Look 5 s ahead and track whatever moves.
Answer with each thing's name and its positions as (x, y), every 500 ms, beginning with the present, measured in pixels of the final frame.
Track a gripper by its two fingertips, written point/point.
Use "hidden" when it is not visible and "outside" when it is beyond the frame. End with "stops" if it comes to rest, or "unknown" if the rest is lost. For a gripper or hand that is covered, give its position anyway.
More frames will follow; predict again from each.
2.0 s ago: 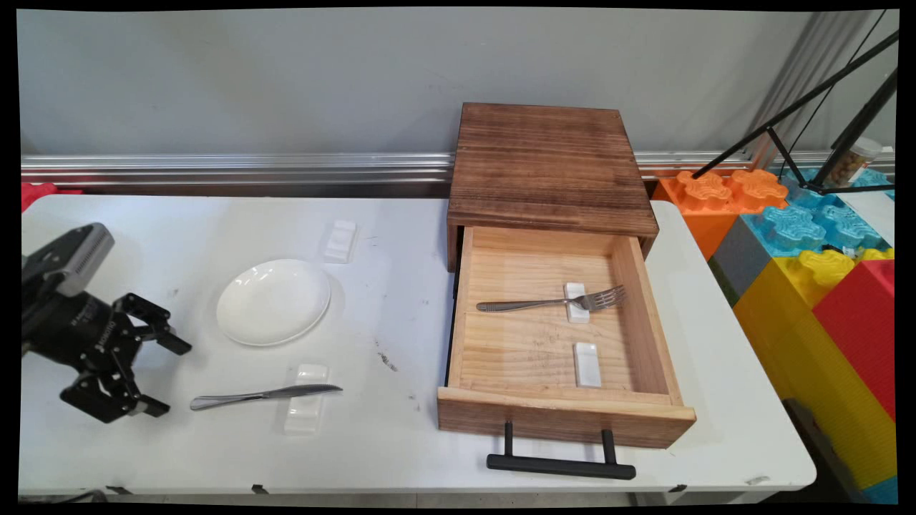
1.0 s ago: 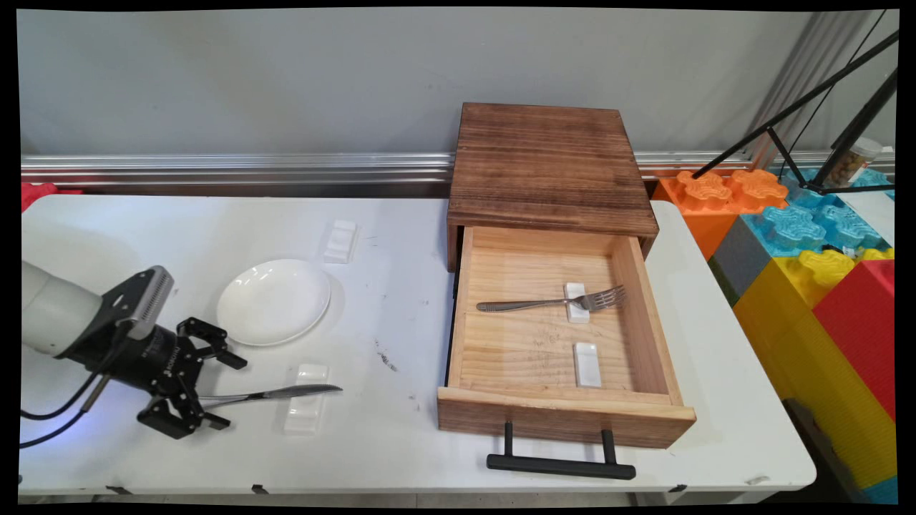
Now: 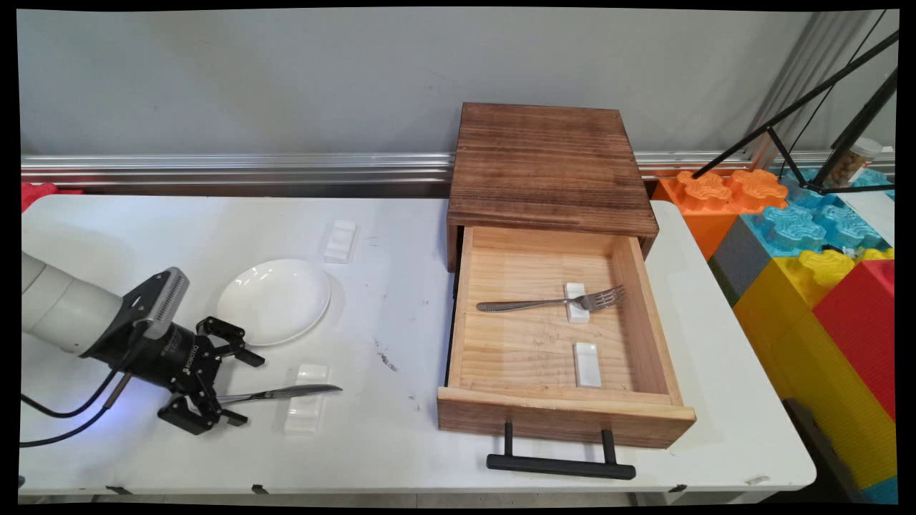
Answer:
silver table knife: (266, 395) (266, 395) (266, 395) (265, 395) (262, 391) (253, 361) (255, 322) (282, 300) (309, 278) (366, 280) (424, 280)
black robot gripper: (263, 362)/(246, 421) (265, 363)/(248, 422) (269, 383)/(261, 412) (266, 391)/(263, 404) (263, 388)/(259, 399) (253, 358)/(249, 371) (255, 319)/(250, 333) (281, 297)/(275, 312) (306, 275)/(301, 290) (366, 277)/(361, 293) (420, 277)/(416, 293)

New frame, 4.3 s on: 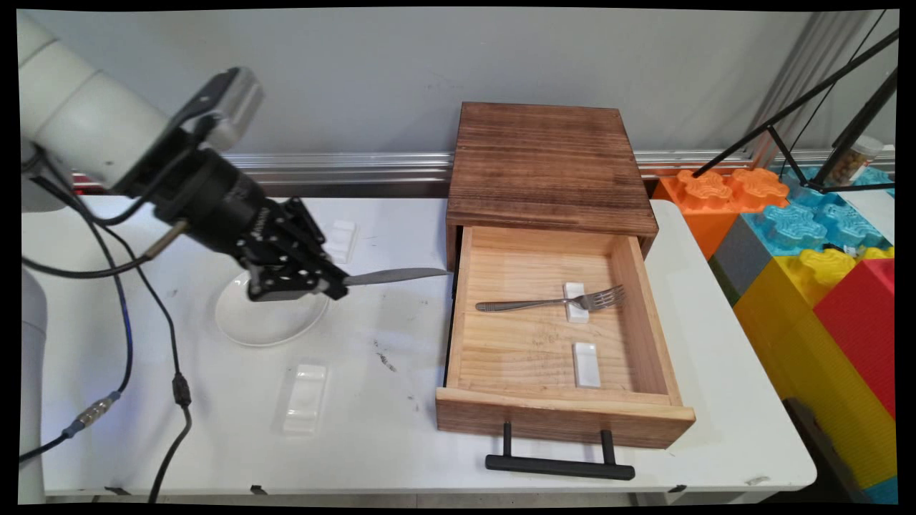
silver table knife: (346, 280) (406, 279) (457, 286) (499, 295) (529, 305) (546, 322) (560, 336) (565, 345) (566, 352) (566, 358) (565, 364)
black robot gripper: (348, 278)/(342, 293) (403, 276)/(398, 292) (452, 283)/(449, 299) (493, 291)/(490, 307) (523, 301)/(521, 317) (541, 318)/(540, 332) (554, 332)/(554, 347) (559, 342)/(559, 356) (560, 349)/(560, 361) (562, 355)/(562, 368) (561, 360)/(561, 373)

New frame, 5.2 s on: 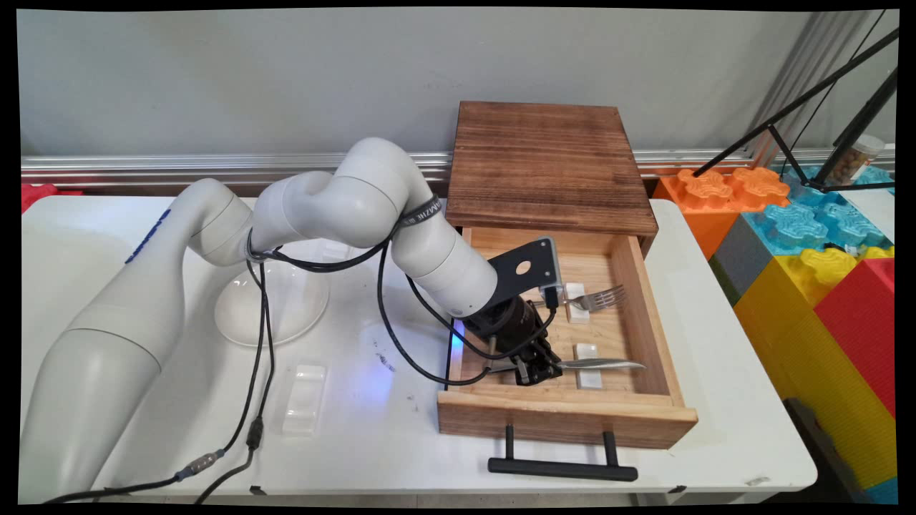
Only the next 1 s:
black robot gripper: (558, 360)/(558, 373) (554, 362)/(554, 377) (548, 345)/(551, 383)

